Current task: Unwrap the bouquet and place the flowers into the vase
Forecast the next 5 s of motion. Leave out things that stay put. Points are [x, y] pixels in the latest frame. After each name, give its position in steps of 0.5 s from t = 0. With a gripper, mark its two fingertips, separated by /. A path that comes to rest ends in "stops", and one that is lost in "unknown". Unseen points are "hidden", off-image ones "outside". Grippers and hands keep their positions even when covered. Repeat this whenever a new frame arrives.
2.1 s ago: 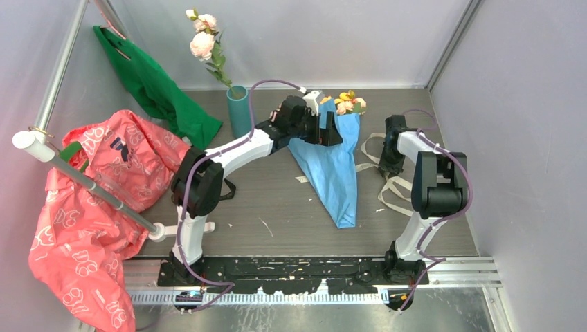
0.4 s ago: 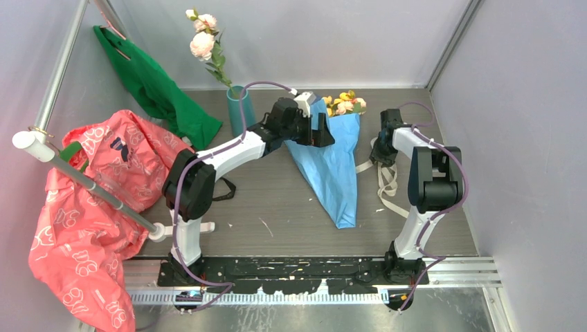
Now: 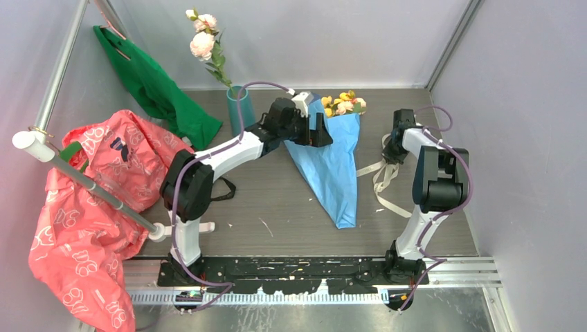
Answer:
blue wrapping paper: [329, 159] [327, 157] [319, 163] [307, 169] [307, 165] [305, 156] [305, 153] [306, 153] [317, 152] [324, 153] [327, 155]
cream ribbon: [385, 174] [396, 170] [401, 174] stops
peach flower stem: [345, 136] [345, 136] [345, 136] [345, 136] [347, 134] [353, 128] stops
yellow flower stem: [340, 128] [338, 128] [338, 128] [338, 128] [340, 126] [345, 121] stops
pink flower stem with bud: hidden [321, 142] hidden [316, 145] [318, 142] [321, 133] stops
pink two-bloom flower stem: hidden hidden hidden [297, 147] [298, 143] [301, 134] stops
robot's left gripper: [312, 137]/[332, 140] [307, 120]/[327, 126] [330, 153]/[350, 160] [305, 179]/[325, 185] [303, 179]/[324, 183] [307, 156]/[328, 158] [308, 155]/[328, 157] [324, 158]/[341, 159] [378, 169]/[394, 177] [366, 200]/[381, 212] [337, 182]/[353, 201]
robot's right gripper: [390, 162]/[390, 162] [411, 128]/[425, 140] [363, 141]/[386, 153] [341, 144]/[364, 153] [336, 161]/[350, 165] [341, 152]/[342, 152] [335, 143]/[354, 150] [346, 129]/[367, 137] [379, 127]/[405, 141] [381, 124]/[408, 137] [351, 151]/[374, 161]

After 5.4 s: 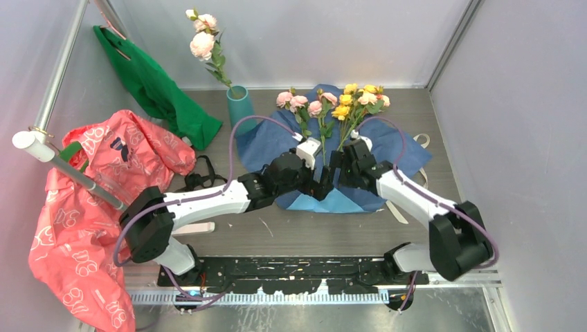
peach flower stem: [355, 128] [355, 128] [355, 128] [355, 128] [355, 128] [353, 127] [349, 125] [338, 113] [326, 107] [326, 109] [331, 103]
robot's left gripper: [311, 172]/[332, 185] [279, 147]/[304, 151] [310, 186]/[330, 191] [306, 225]/[325, 234] [301, 196]/[322, 206] [284, 188]/[307, 196] [281, 186]/[304, 194] [269, 146]/[290, 145] [304, 114]/[312, 112] [319, 118]/[320, 114] [333, 116]/[333, 116]
robot's right gripper: [329, 178]/[354, 183] [333, 199]/[357, 205] [344, 200]/[369, 208] [332, 173]/[357, 179] [333, 145]/[343, 149] [329, 149]/[337, 152] [334, 151]/[334, 151] [325, 137]/[326, 137] [320, 148]/[321, 148] [323, 153]/[324, 153] [324, 155]/[324, 155]

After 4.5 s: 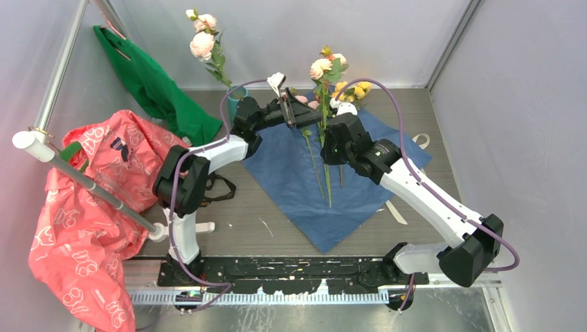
peach flower stem: [327, 109] [331, 103] [319, 86] [293, 54] [244, 16] [230, 13] [230, 19] [241, 32] [253, 46] [257, 52] [257, 50]
robot's left gripper: [322, 119]/[323, 114] [333, 116]/[333, 116] [331, 118]/[331, 118] [297, 75]/[298, 75] [242, 23]/[243, 24] [223, 26]/[224, 26] [222, 43]/[233, 44] [216, 47]/[246, 50] [248, 65]/[275, 76] [261, 90]/[285, 98] [293, 110]/[310, 112]
robot's right gripper: [323, 153]/[324, 153] [324, 155]/[325, 155] [318, 154]/[344, 153] [330, 149]/[357, 150] [323, 150]/[349, 150] [322, 149]/[347, 149] [322, 152]/[346, 154] [326, 151]/[349, 155] [336, 137]/[351, 142] [342, 149]/[342, 149] [339, 139]/[340, 139]

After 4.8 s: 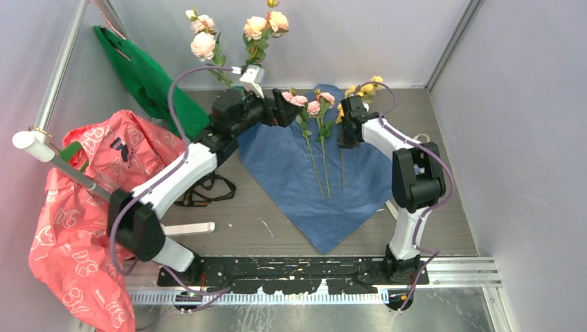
yellow flower stem: [351, 119] [337, 93] [341, 91] [346, 89] [350, 87] [349, 86] [354, 85] [364, 84] [364, 87] [363, 89] [327, 73]
robot's left gripper: [281, 102]/[301, 107] [301, 81]/[309, 76] [310, 110]/[311, 102] [340, 114]/[339, 109] [344, 115]/[344, 115] [348, 118]/[347, 113] [354, 119]/[353, 114] [354, 122]/[354, 117] [356, 119]/[355, 115] [361, 114]/[361, 114] [336, 94]/[336, 94]
robot's right gripper: [341, 146]/[342, 147] [335, 136]/[335, 136] [338, 138]/[339, 138] [340, 137]/[341, 137] [347, 135]/[348, 135] [346, 137]/[347, 137] [350, 138]/[351, 138] [359, 136]/[360, 136] [352, 138]/[353, 138] [352, 139]/[354, 139] [360, 137]/[390, 140]

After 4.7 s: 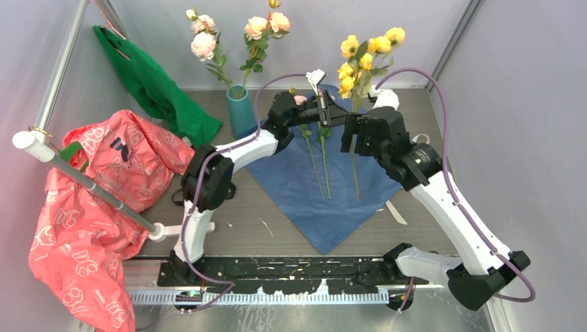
yellow flower stem: [362, 93] [294, 55] [243, 32] [223, 32] [225, 41] [234, 49] stops
pink flower stem with bud: [322, 133] [322, 133] [322, 133] [322, 133] [322, 133] [322, 133] [322, 133] [322, 133] [325, 133] [332, 127] [331, 118]
robot's left gripper: [358, 117]/[358, 117] [307, 58]/[308, 58] [231, 33]/[232, 33] [217, 34]/[218, 34] [227, 64]/[229, 64] [230, 79]/[237, 79] [220, 77]/[247, 79] [220, 69]/[247, 74] [246, 113]/[269, 124] [271, 123]/[290, 132] [305, 109]/[316, 111]
robot's right gripper: [344, 138]/[371, 138] [359, 139]/[388, 142] [353, 139]/[380, 142] [350, 140]/[376, 142] [349, 140]/[376, 143] [349, 142]/[374, 144] [338, 144]/[363, 146] [320, 145]/[339, 146] [321, 151]/[331, 152] [331, 153]/[331, 153] [337, 134]/[337, 134]

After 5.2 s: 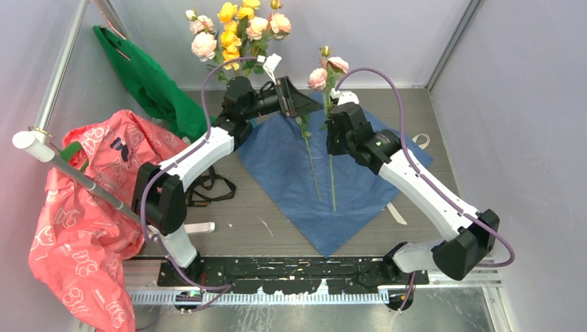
pink flower stem with bud: [329, 113] [328, 109] [331, 108] [295, 72] [242, 43] [214, 30] [222, 35] [228, 41] [236, 48] [241, 52] [239, 53]
robot's left gripper: [317, 104]/[323, 105] [324, 114]/[330, 115] [340, 123]/[340, 123] [314, 104]/[314, 105] [237, 52]/[238, 52] [220, 17]/[221, 17] [227, 26]/[228, 26] [220, 38]/[245, 40] [233, 41]/[235, 41] [220, 51]/[247, 52] [223, 79]/[249, 80]
robot's right gripper: [330, 142]/[330, 142] [327, 144]/[328, 144] [329, 147]/[329, 147] [322, 143]/[343, 142] [319, 145]/[340, 143] [315, 148]/[335, 145] [318, 150]/[338, 146] [318, 151]/[337, 148] [315, 152]/[334, 149] [312, 154]/[332, 150] [304, 135]/[323, 133]

